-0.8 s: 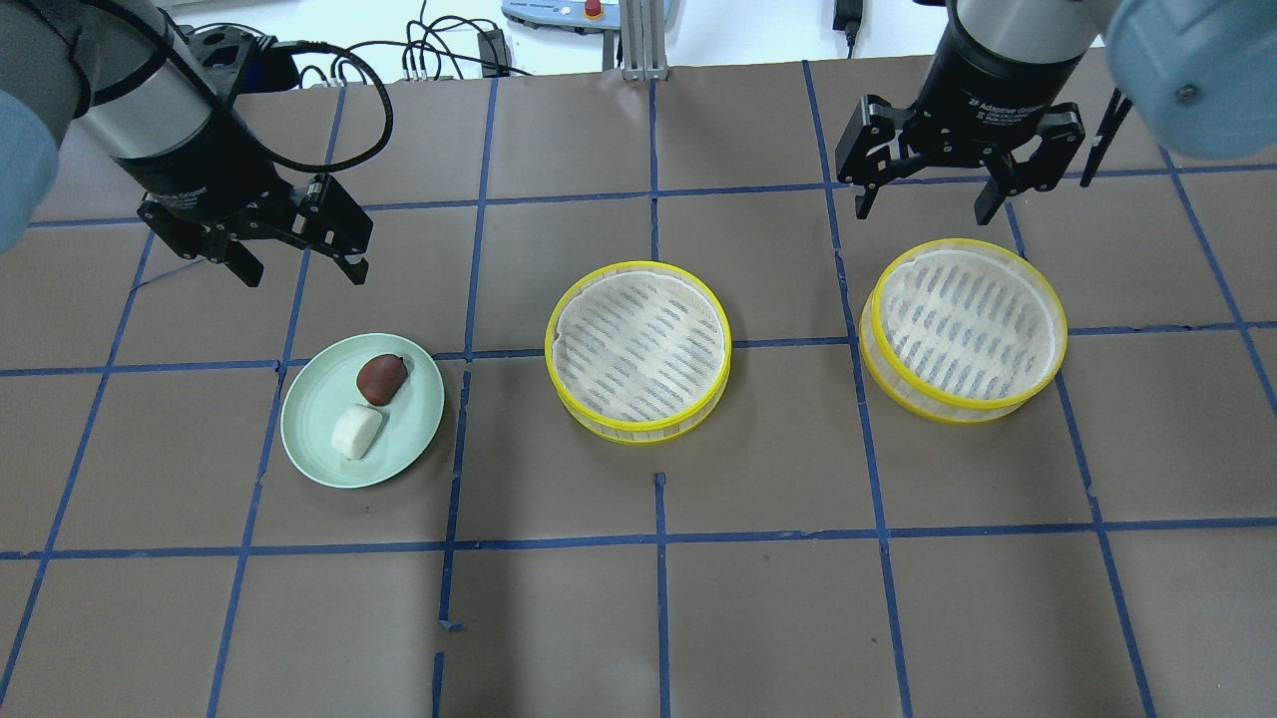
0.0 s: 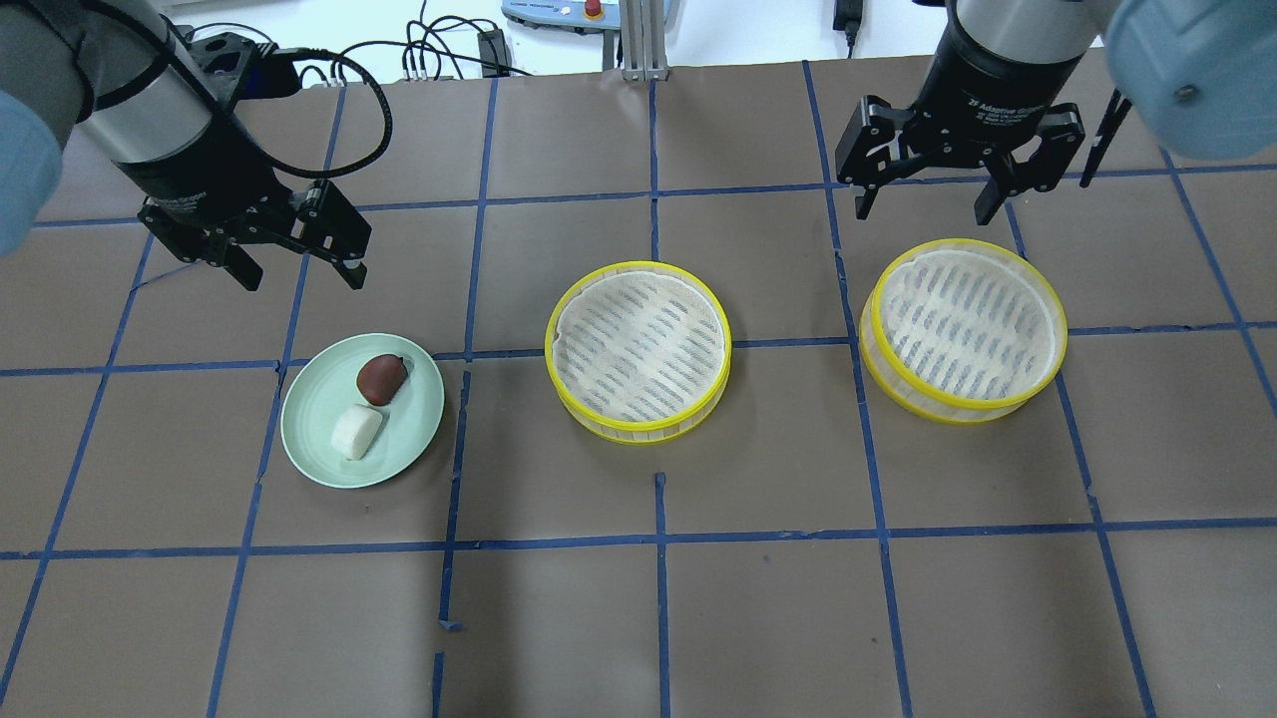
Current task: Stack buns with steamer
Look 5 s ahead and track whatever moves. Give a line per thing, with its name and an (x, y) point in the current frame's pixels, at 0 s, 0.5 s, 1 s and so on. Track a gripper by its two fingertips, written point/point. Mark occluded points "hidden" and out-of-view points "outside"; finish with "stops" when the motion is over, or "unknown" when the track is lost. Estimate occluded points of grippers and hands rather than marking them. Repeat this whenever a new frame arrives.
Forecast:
white bun: (357, 431) (357, 431) (357, 431) (357, 431) (358, 428) (362, 395) (364, 333) (518, 312) hidden (654, 335) (654, 335)
yellow-rimmed steamer basket: (964, 329) (964, 329) (964, 329) (964, 329) (964, 329) (964, 329) (964, 329) (964, 329) (965, 327) (976, 305) (828, 283)
robot's left gripper: (263, 281)/(358, 280) (307, 302)/(387, 309) (299, 343)/(373, 356) (310, 407)/(379, 417) (327, 446)/(382, 454) (338, 413)/(345, 414) (336, 351)/(340, 351) (500, 320)/(502, 320) (596, 323)/(611, 320) (548, 316)/(612, 304) (376, 307)/(448, 312)
robot's right gripper: (863, 210)/(973, 217) (864, 211)/(974, 217) (865, 211)/(975, 217) (870, 212)/(979, 218) (948, 196)/(1055, 198) (1042, 236)/(1132, 235) (1024, 300)/(1096, 298) (1027, 318)/(1081, 317) (1051, 318)/(1063, 318) (1064, 297)/(1070, 297) (930, 276)/(937, 275)

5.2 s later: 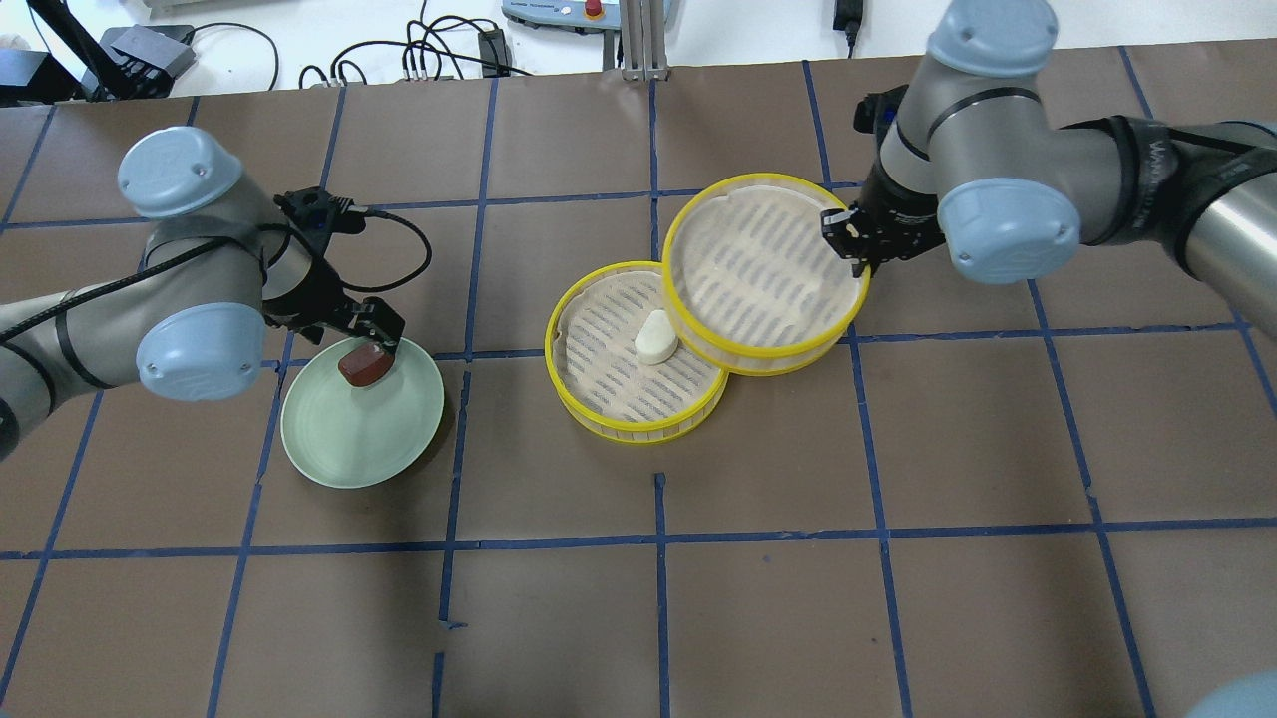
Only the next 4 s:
brown bun: (365, 363) (366, 362) (369, 358) (390, 317) (460, 297) (536, 320) (612, 342) (626, 347) (626, 347)
yellow-rimmed steamer basket: (764, 273) (661, 285) (637, 309) (636, 316) (632, 320) stops
robot's left gripper: (326, 335)/(394, 345) (322, 383)/(381, 391) (334, 376)/(366, 378) (345, 335)/(349, 335) (475, 286)/(478, 285) (561, 269)/(565, 268) (554, 289)/(596, 278) (475, 263)/(558, 246) (281, 267)/(377, 250)
robot's right gripper: (858, 270)/(865, 270) (750, 286)/(757, 286) (732, 304)/(739, 304) (733, 309)/(740, 309) (725, 316)/(732, 316) (713, 322)/(751, 321) (738, 280)/(822, 282) (836, 240)/(938, 250) (848, 251)/(957, 259)

